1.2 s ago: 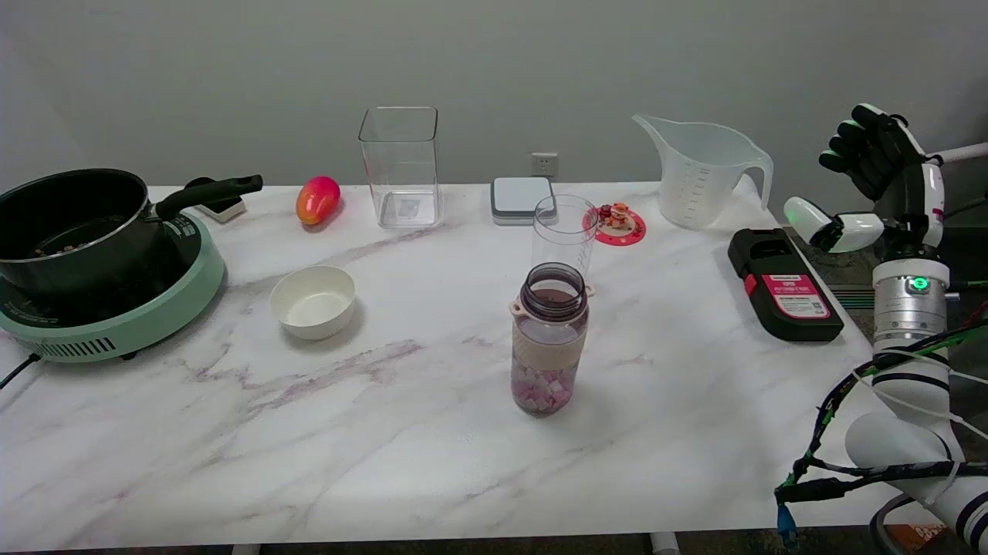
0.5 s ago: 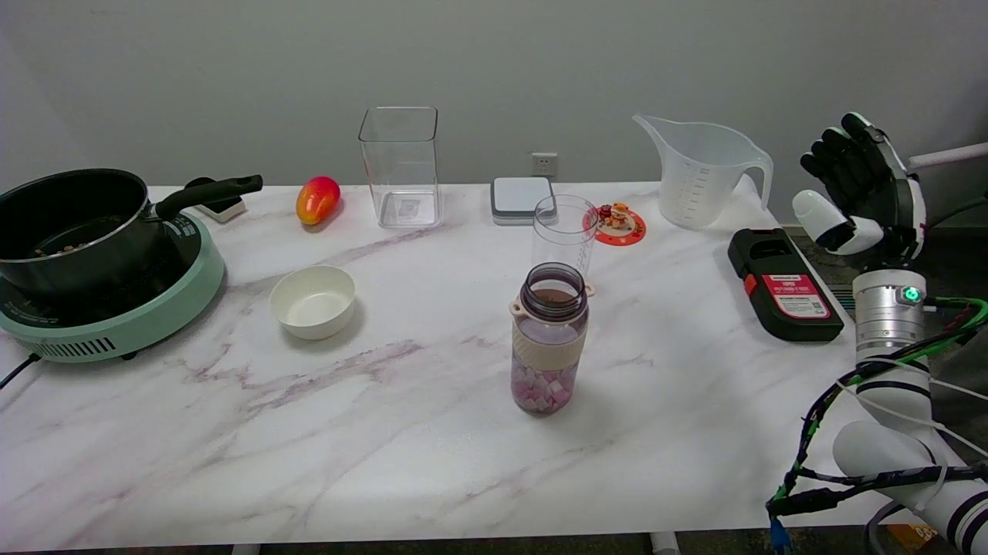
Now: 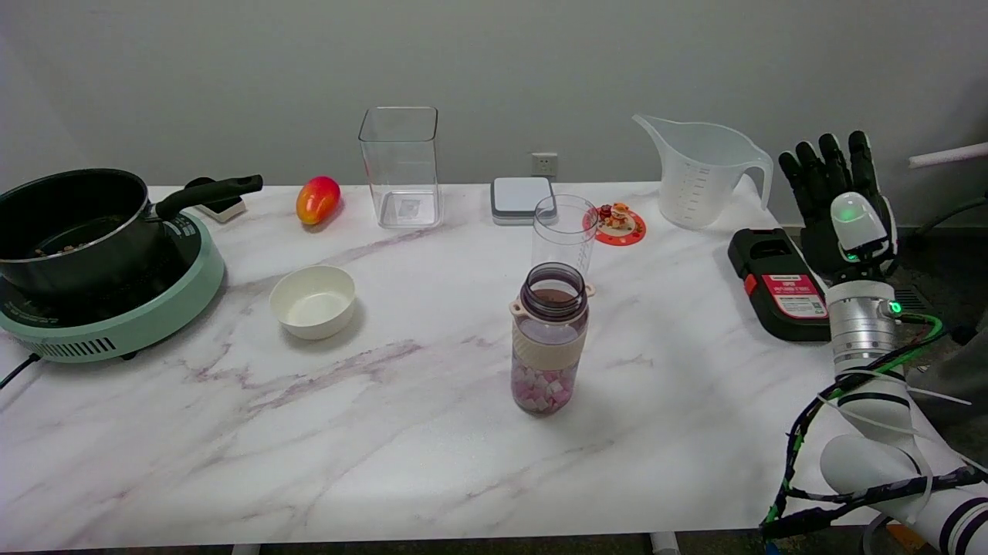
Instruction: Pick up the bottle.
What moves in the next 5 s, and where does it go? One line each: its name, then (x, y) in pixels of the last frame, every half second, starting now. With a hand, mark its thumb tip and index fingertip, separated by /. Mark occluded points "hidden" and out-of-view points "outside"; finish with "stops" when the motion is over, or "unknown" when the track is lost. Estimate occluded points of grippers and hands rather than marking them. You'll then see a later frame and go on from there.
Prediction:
five-fingered robot hand: (844, 199)/(858, 136) (803, 220)/(797, 148) (732, 279)/(734, 171) (664, 345)/(684, 209) (605, 409)/(641, 251) (560, 422)/(604, 270) (546, 425)/(584, 267) (540, 412)/(575, 262) (529, 401)/(558, 273) (518, 396)/(543, 290) (527, 385)/(554, 283)

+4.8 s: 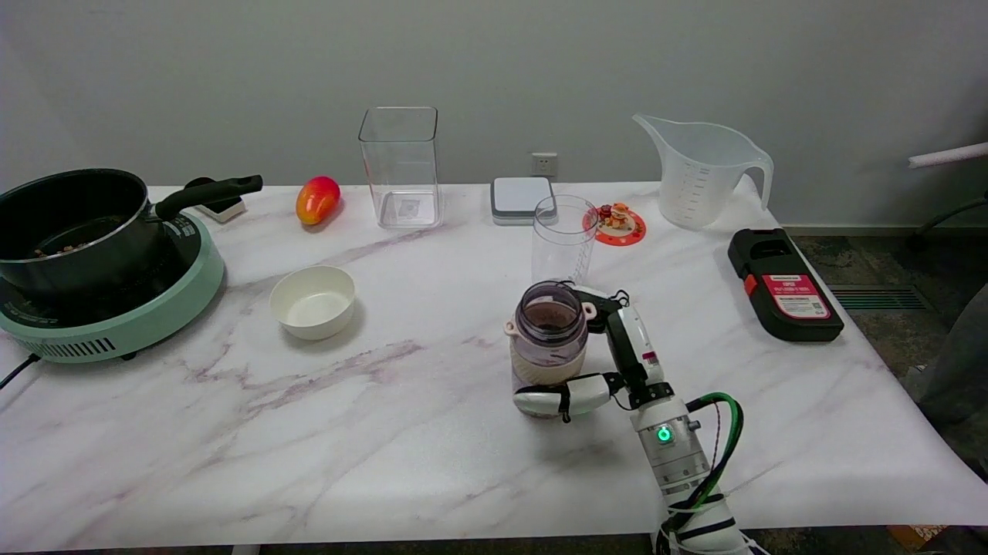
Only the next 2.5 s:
translucent purple bottle with beige sleeve: (546, 350) (572, 322) (626, 276) (705, 216) (748, 174) (744, 178)
five-fingered robot hand: (517, 398)/(540, 291) (543, 367)/(576, 270) (596, 314)/(643, 233) (670, 245)/(729, 180) (714, 200)/(774, 144) (712, 205)/(770, 148)

